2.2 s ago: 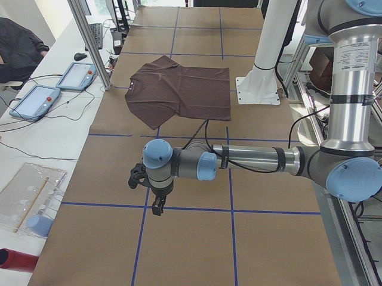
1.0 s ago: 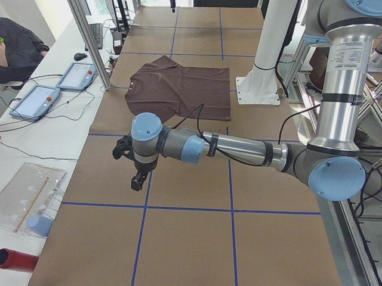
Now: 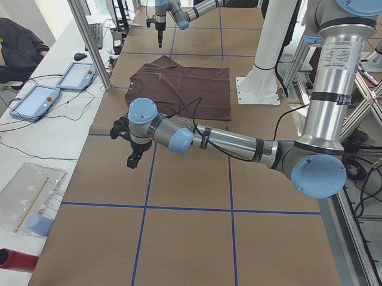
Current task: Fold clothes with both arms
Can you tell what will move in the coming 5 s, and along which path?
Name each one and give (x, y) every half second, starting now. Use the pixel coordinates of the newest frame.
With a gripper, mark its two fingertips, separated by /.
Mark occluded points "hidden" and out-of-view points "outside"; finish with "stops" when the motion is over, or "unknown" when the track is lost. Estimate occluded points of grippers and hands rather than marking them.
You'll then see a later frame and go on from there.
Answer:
robot's left gripper: (135, 166)/(146, 149) (135, 165)/(145, 148) (135, 165)/(145, 148) (135, 165)/(145, 147) (134, 164)/(144, 147) (134, 164)/(144, 147) (134, 164)/(143, 147) (132, 164)/(142, 146) (127, 158)/(137, 141) (133, 136)/(139, 122) (149, 126)/(150, 113)
robot's right gripper: (161, 46)/(161, 41) (161, 57)/(162, 51) (162, 59)/(163, 53) (163, 59)/(163, 54) (163, 59)/(163, 57) (162, 58)/(162, 58) (155, 59)/(155, 59) (154, 70)/(154, 70) (153, 72)/(153, 69) (156, 61)/(157, 55) (163, 49)/(163, 43)

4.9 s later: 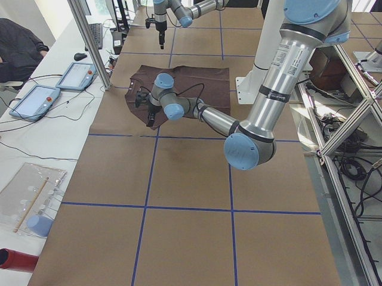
robot's left gripper: (147, 126)/(149, 113) (151, 128)/(152, 116) (151, 132)/(152, 120) (152, 131)/(153, 121) (152, 131)/(153, 122) (152, 129)/(153, 124) (153, 126)/(153, 126) (147, 128)/(147, 127) (145, 124)/(145, 124) (155, 104)/(155, 104) (163, 91)/(163, 91)

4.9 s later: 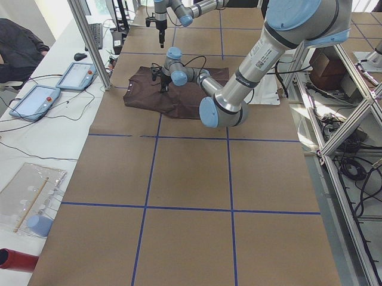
robot's left gripper: (162, 92)/(162, 92) (163, 92)/(162, 89) (168, 94)/(169, 84) (176, 98)/(179, 87) (178, 99)/(180, 89) (178, 98)/(180, 87) (178, 98)/(180, 87) (178, 98)/(181, 87) (178, 98)/(180, 87) (180, 102)/(181, 91) (200, 110)/(197, 98)
robot's right gripper: (162, 48)/(163, 42) (162, 48)/(163, 42) (170, 51)/(172, 46) (198, 61)/(200, 55) (220, 69)/(222, 63) (224, 72)/(226, 66) (224, 72)/(226, 67) (225, 71)/(226, 67) (226, 70)/(226, 69) (226, 69)/(226, 69) (226, 67)/(226, 67)

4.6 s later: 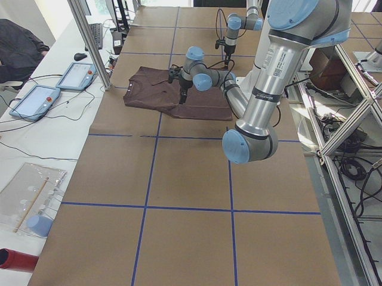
robot's left gripper: (182, 104)/(183, 93) (206, 112)/(203, 100) (227, 117)/(222, 107) (231, 119)/(226, 110) (232, 122)/(227, 113) (232, 122)/(227, 114) (231, 121)/(228, 116) (231, 121)/(228, 116) (230, 120)/(229, 117) (229, 118)/(229, 118) (231, 121)/(227, 114)

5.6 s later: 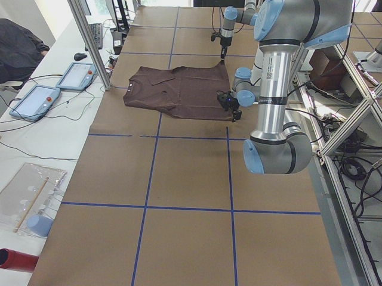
brown T-shirt: (179, 92) (179, 92) (179, 92) (179, 92) (180, 91) (181, 89) (189, 86) (189, 86) (182, 89) (177, 89) (174, 90)
robot's left gripper: (233, 122)/(226, 112) (233, 122)/(226, 112) (233, 122)/(227, 113) (230, 119)/(228, 116) (229, 116)/(229, 116) (231, 106)/(231, 105) (240, 91)/(240, 91) (239, 88)/(239, 88) (212, 89)/(212, 88) (192, 96)/(192, 96) (168, 102)/(168, 102)
robot's right gripper: (222, 63)/(222, 63) (222, 63)/(222, 63) (222, 63)/(222, 63) (222, 63)/(222, 63) (222, 63)/(222, 63) (224, 59)/(224, 59) (232, 50)/(232, 50) (227, 49)/(227, 49) (203, 50)/(203, 50) (184, 52)/(184, 52) (172, 54)/(172, 54)

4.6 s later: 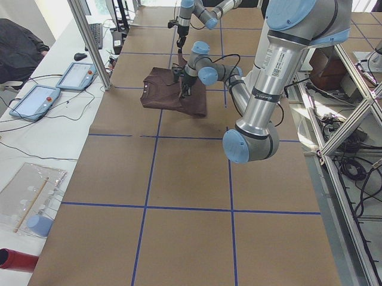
brown T-shirt: (176, 89) (173, 90) (171, 91) (171, 91) (171, 91) (171, 91) (171, 91) (171, 91) (171, 91) (177, 88) (197, 80)
robot's left gripper: (186, 98)/(186, 97) (164, 104)/(164, 104) (156, 108)/(156, 108) (154, 110)/(154, 110) (154, 108)/(154, 107) (151, 107)/(150, 98) (153, 104)/(151, 93) (153, 103)/(152, 91) (153, 103)/(152, 92) (153, 103)/(151, 91) (154, 100)/(152, 88)
robot's right gripper: (181, 52)/(181, 52) (170, 54)/(170, 54) (164, 56)/(165, 56) (161, 57)/(161, 57) (159, 58)/(159, 58) (158, 60)/(162, 57) (179, 63)/(183, 58) (191, 67)/(194, 62) (193, 67)/(194, 66) (199, 64)/(199, 64) (228, 58)/(228, 57)

